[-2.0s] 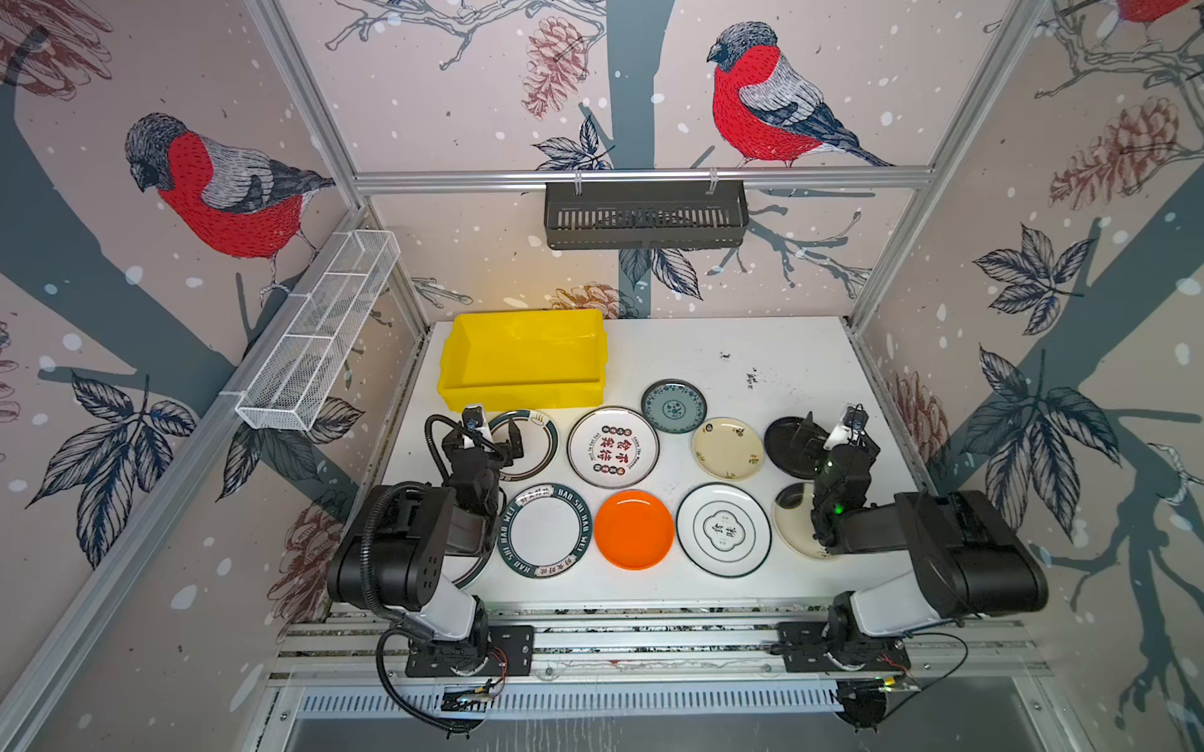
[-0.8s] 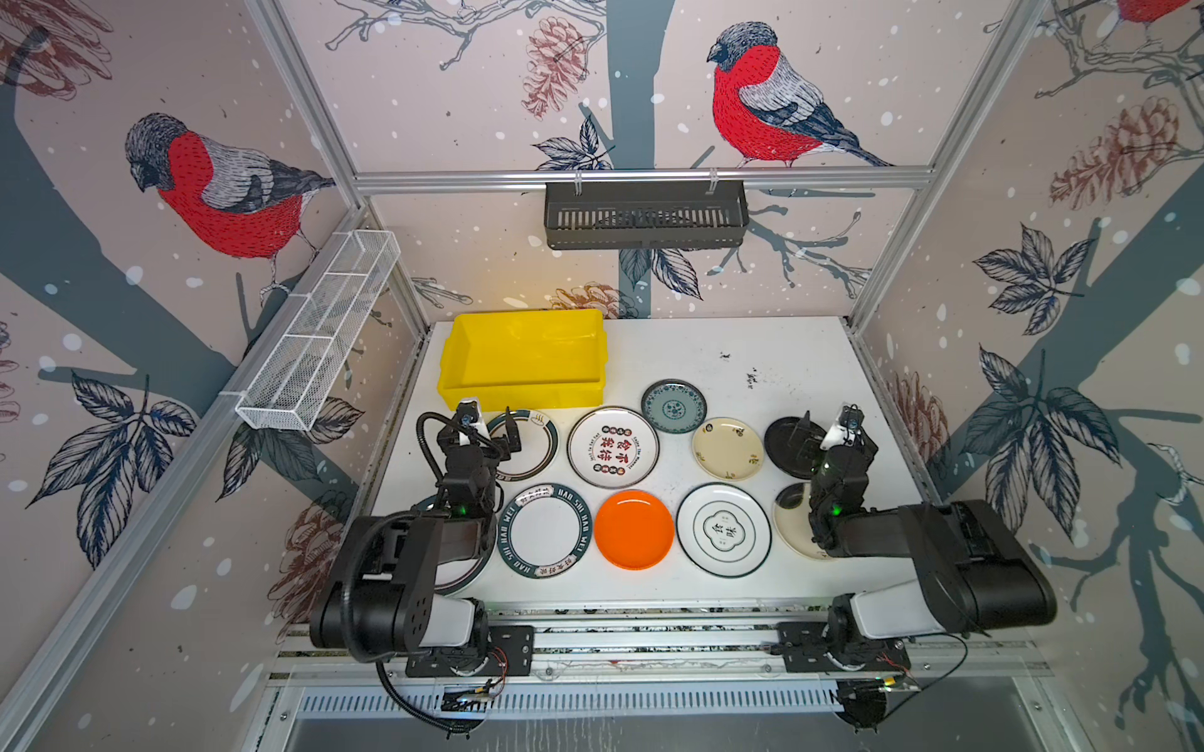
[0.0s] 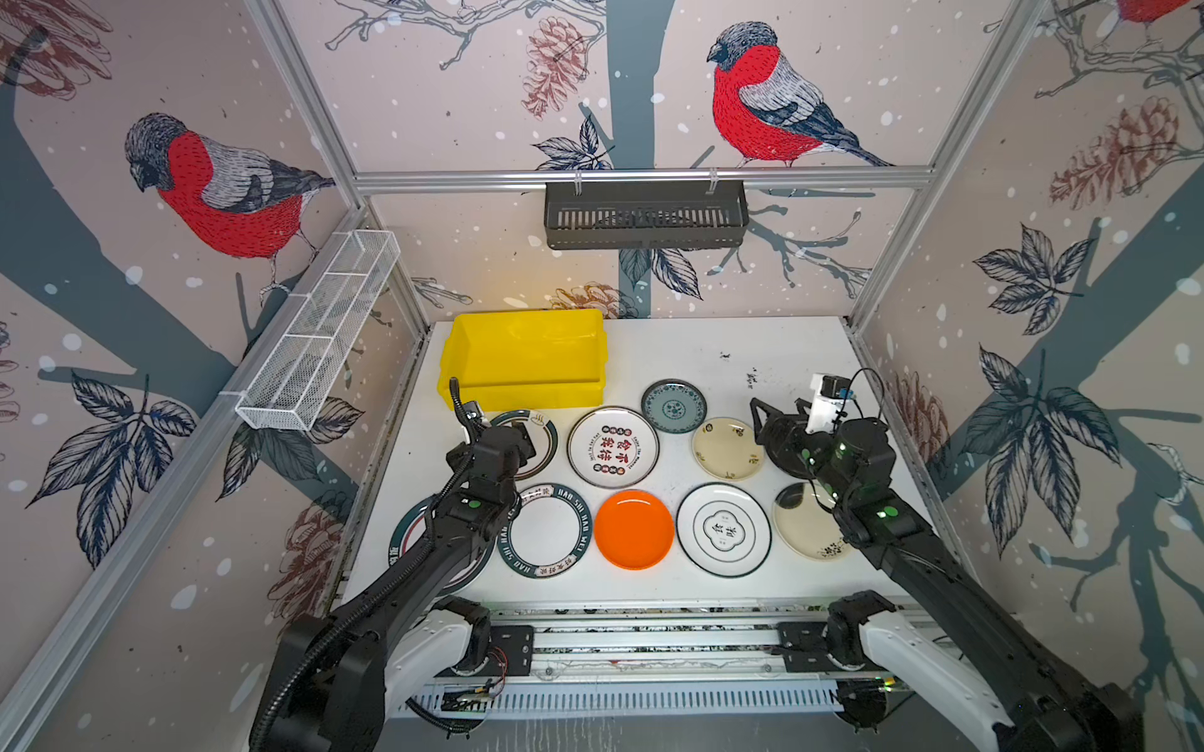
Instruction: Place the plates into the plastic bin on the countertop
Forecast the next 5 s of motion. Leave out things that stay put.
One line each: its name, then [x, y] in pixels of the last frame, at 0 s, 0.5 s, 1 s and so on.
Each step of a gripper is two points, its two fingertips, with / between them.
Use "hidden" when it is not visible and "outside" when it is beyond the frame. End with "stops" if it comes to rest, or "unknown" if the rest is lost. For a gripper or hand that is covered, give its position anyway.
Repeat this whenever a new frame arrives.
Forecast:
robot's left gripper: [467, 443]/[512, 425] [456, 451]/[490, 432] [461, 462]/[484, 445] [467, 468]/[484, 455] [474, 464]/[489, 454] [479, 459]/[489, 452] stops
robot's right gripper: [754, 403]/[794, 403] [732, 421]/[762, 416] [727, 430]/[755, 424] [722, 438]/[748, 433] [724, 442]/[752, 438] stops

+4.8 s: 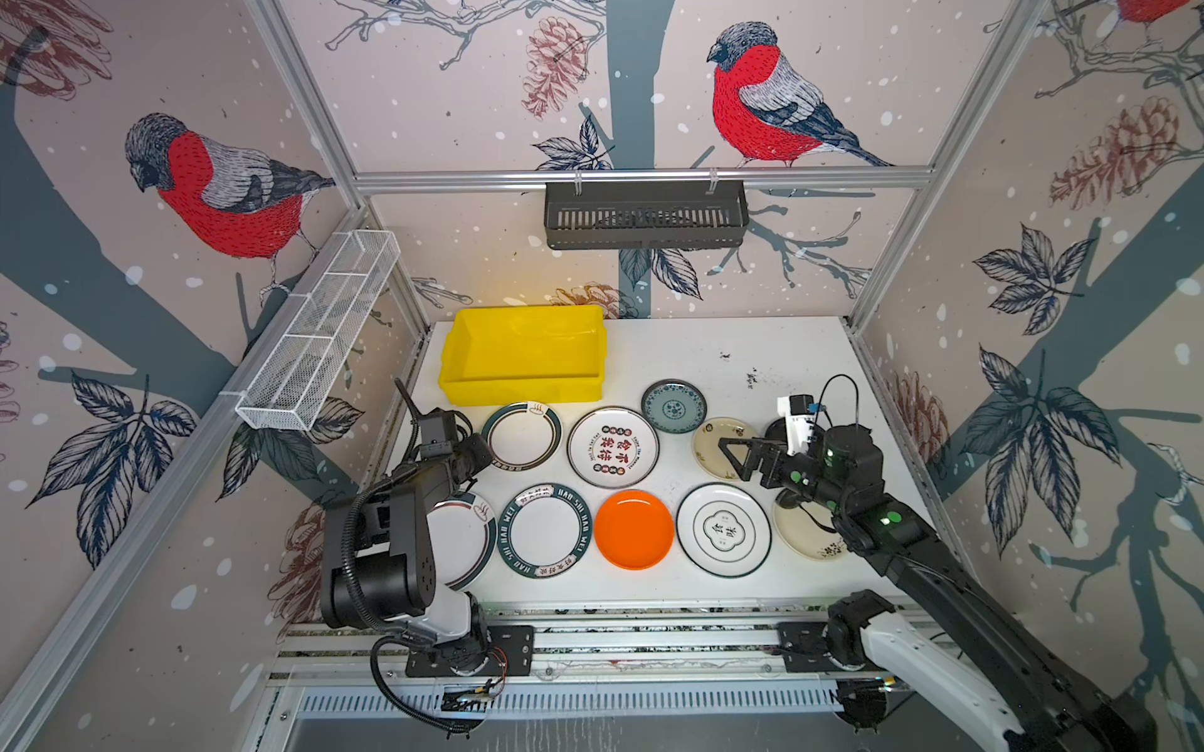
white plate with dark green rim: [521, 436] [521, 436] [525, 435] [530, 434] [533, 432] [531, 430] [527, 422] [535, 393] [541, 364] [544, 346] [548, 347]
robot's left gripper: [476, 457]/[487, 450] [484, 450]/[494, 443] [491, 444]/[495, 441] [493, 443]/[496, 441] [497, 441]/[500, 439] [497, 435]/[499, 433] [491, 422]/[493, 421] [497, 402]/[498, 401] [503, 359]/[504, 358] [512, 343]/[513, 342] [529, 339]/[531, 339]

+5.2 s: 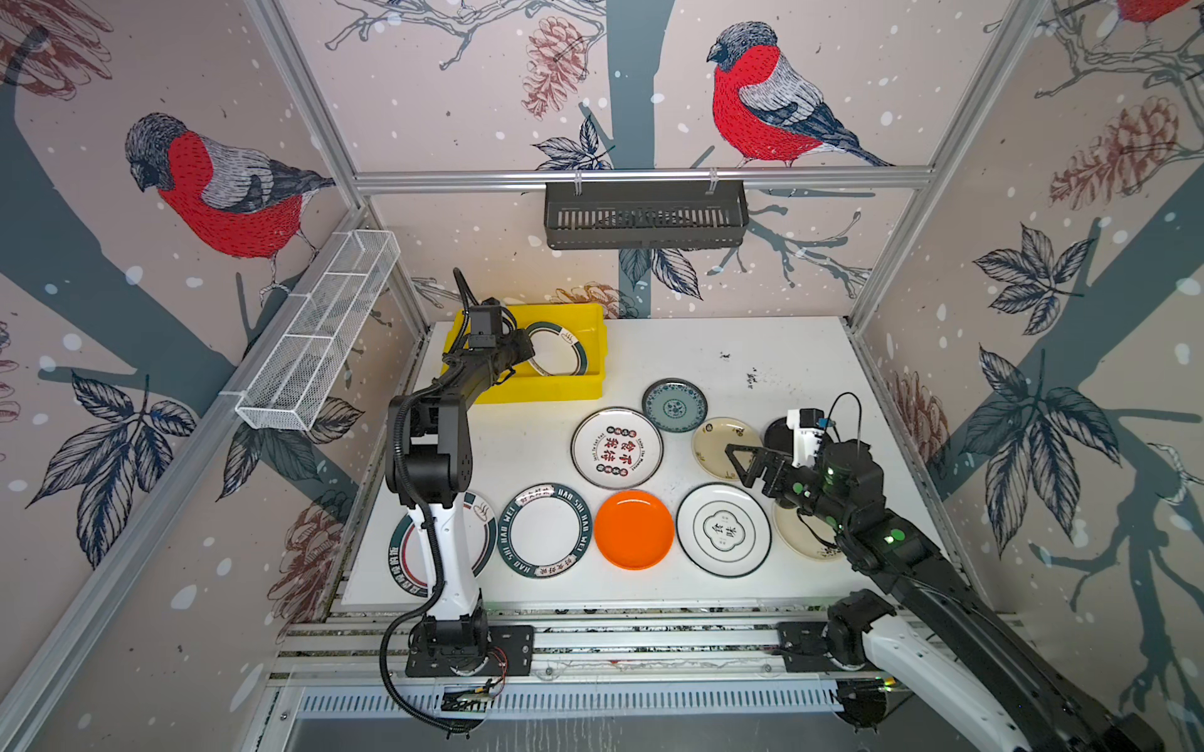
robot's left gripper: [525, 344]/[531, 342] [520, 335]/[543, 328] [513, 343]/[545, 334] [530, 375]/[566, 369] [539, 427]/[571, 421] [555, 448]/[575, 442] [564, 454]/[578, 450] [571, 459]/[580, 457] [576, 457]/[583, 455] [578, 453]/[582, 452] [581, 447]/[584, 446]
robot's right gripper: [728, 449]/[758, 454] [726, 455]/[756, 461] [712, 462]/[742, 468] [686, 460]/[715, 465] [671, 465]/[700, 468] [679, 458]/[708, 458] [683, 462]/[712, 463] [688, 463]/[718, 464] stops

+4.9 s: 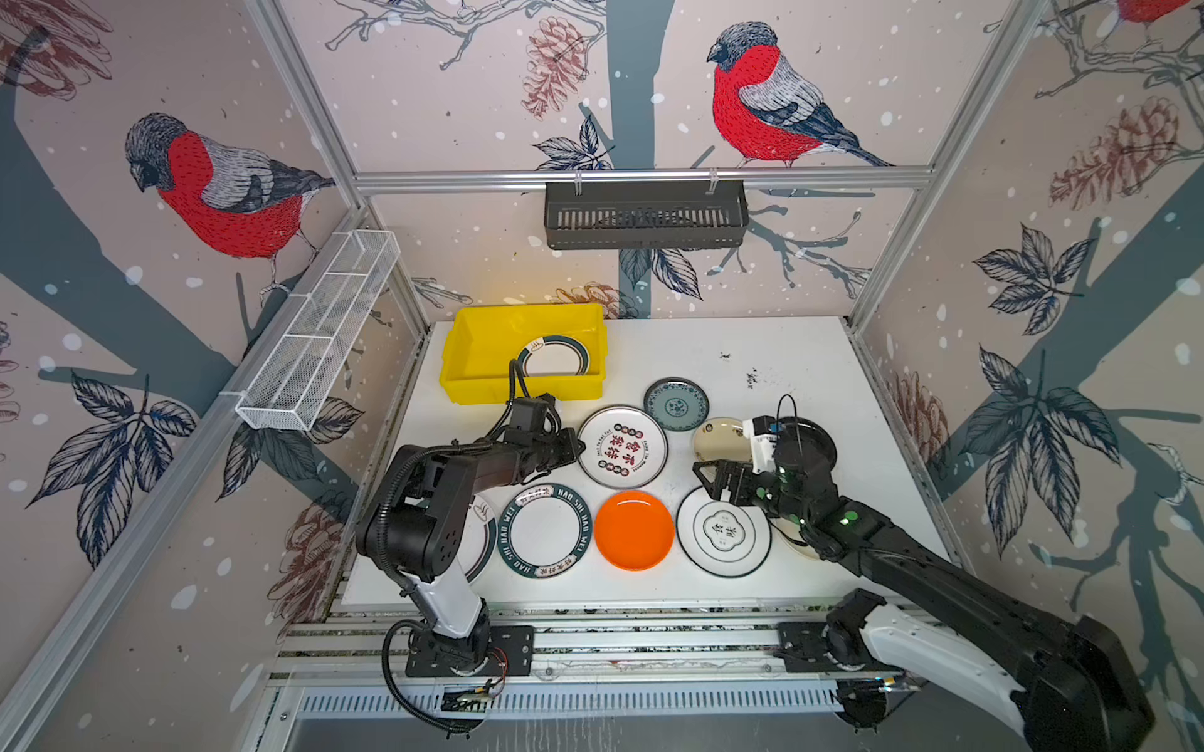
white plate with red characters: [623, 446] [623, 444] [615, 442] [603, 399] [592, 356] [568, 336] [549, 337] [549, 340] [555, 343] stops
robot's left gripper: [580, 448]/[584, 447] [581, 440]/[584, 440] [578, 434]/[580, 434] [579, 409]/[581, 409] [564, 354]/[565, 353] [527, 337]/[528, 336] [513, 339]/[515, 338] [516, 343]/[517, 342] [518, 343]/[526, 338] [511, 345]/[543, 329] [510, 343]/[545, 331]
robot's right gripper: [695, 465]/[727, 468] [696, 465]/[728, 467] [696, 463]/[728, 466] [692, 451]/[725, 454] [687, 404]/[721, 407] [685, 393]/[718, 397] [684, 396]/[717, 401] [688, 399]/[721, 405] [698, 404]/[731, 411] [705, 408]/[738, 416] [710, 415]/[745, 425]

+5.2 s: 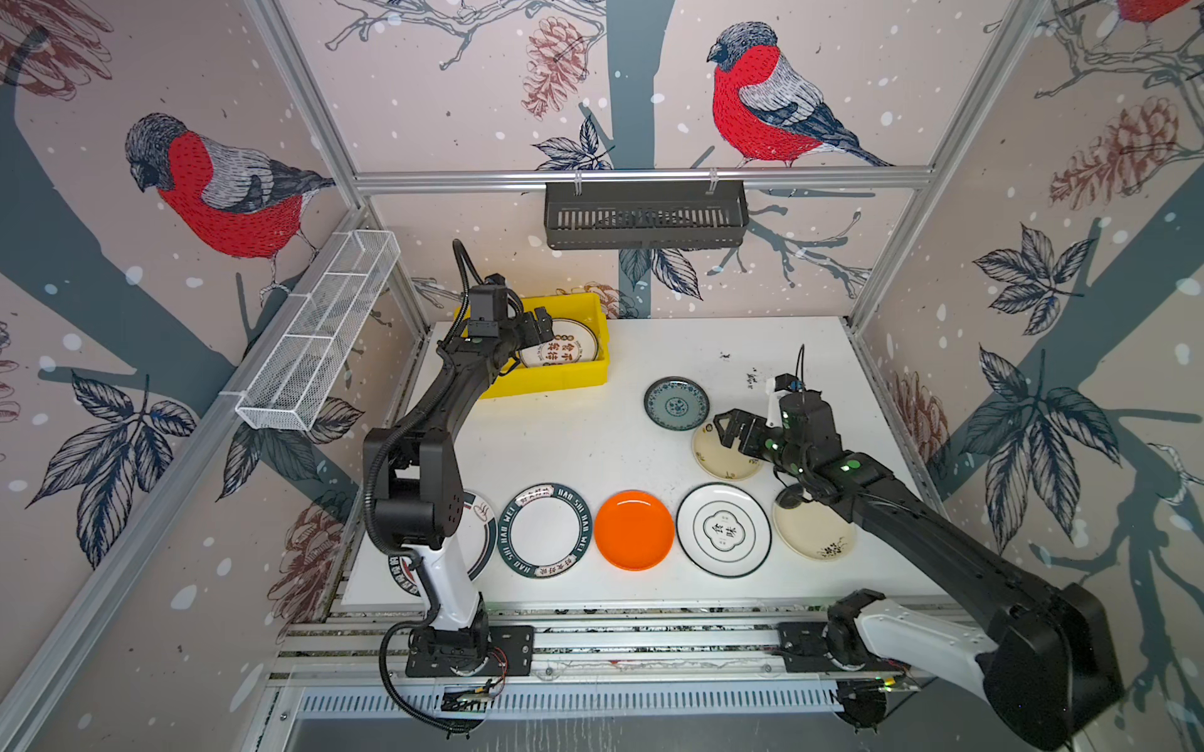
robot's left gripper: [512, 330]/[550, 319] [564, 364]/[601, 358] [616, 392]/[638, 386] [635, 402]/[649, 397] [642, 406]/[653, 402] [644, 413]/[654, 410] [646, 415]/[654, 413] [648, 411]/[655, 409] [650, 405]/[654, 404] [651, 400]/[653, 400] [643, 390]/[645, 390]
robot's right gripper: [717, 418]/[752, 430] [724, 412]/[756, 426] [733, 422]/[761, 434] [735, 427]/[763, 439] [736, 429]/[763, 442] [737, 430]/[764, 442] [739, 430]/[767, 443] [741, 431]/[770, 444] [746, 431]/[774, 445] stops

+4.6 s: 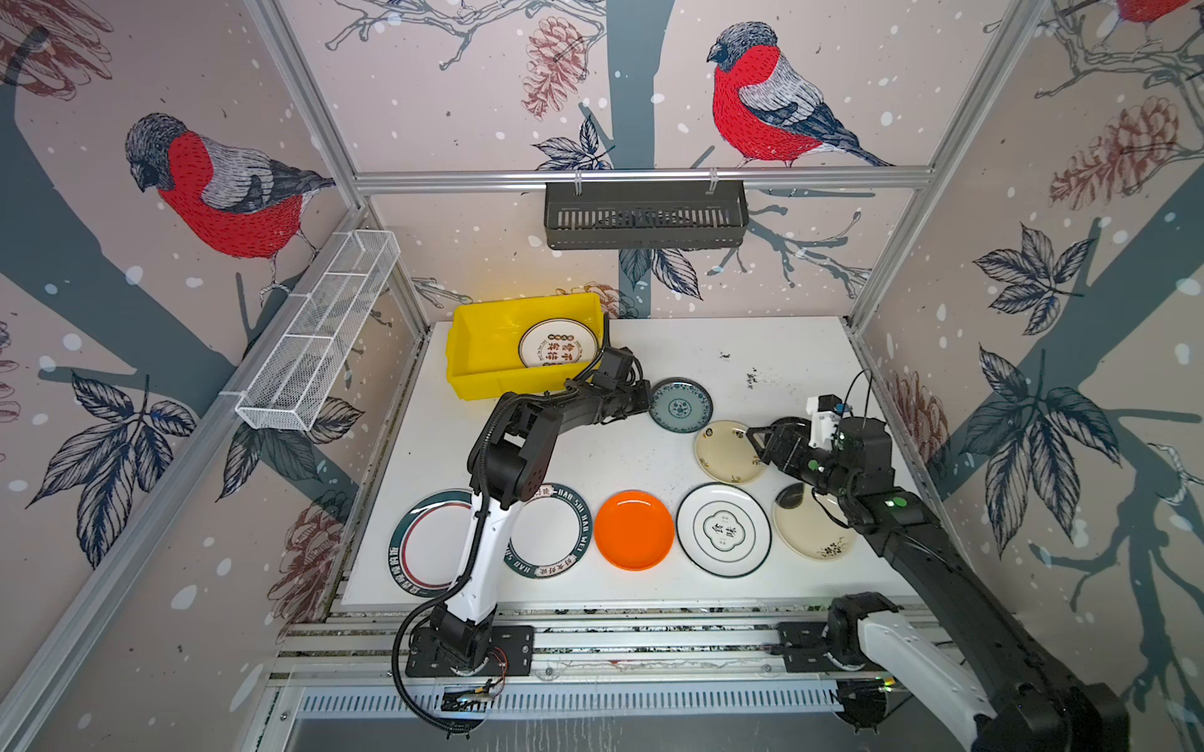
small teal patterned plate: [681, 404] [670, 395] [631, 369] [593, 343] [555, 318] [555, 330] [555, 342] stops
robot's left gripper: [650, 400]/[652, 399] [643, 388]/[644, 387] [635, 356]/[636, 355] [567, 332]/[568, 332] [526, 319]/[528, 318] [523, 338]/[525, 337] [518, 343]/[540, 332] [524, 349]/[561, 337] [543, 351]/[583, 341] [580, 357]/[619, 352] [600, 376]/[639, 372]
robot's right gripper: [750, 431]/[779, 446] [752, 432]/[781, 446] [751, 430]/[780, 444] [752, 413]/[782, 427] [760, 411]/[790, 425] [764, 413]/[794, 429] [767, 417]/[797, 434] [771, 429]/[804, 449] [767, 443]/[799, 464] [756, 451]/[786, 473] [744, 451]/[774, 472]

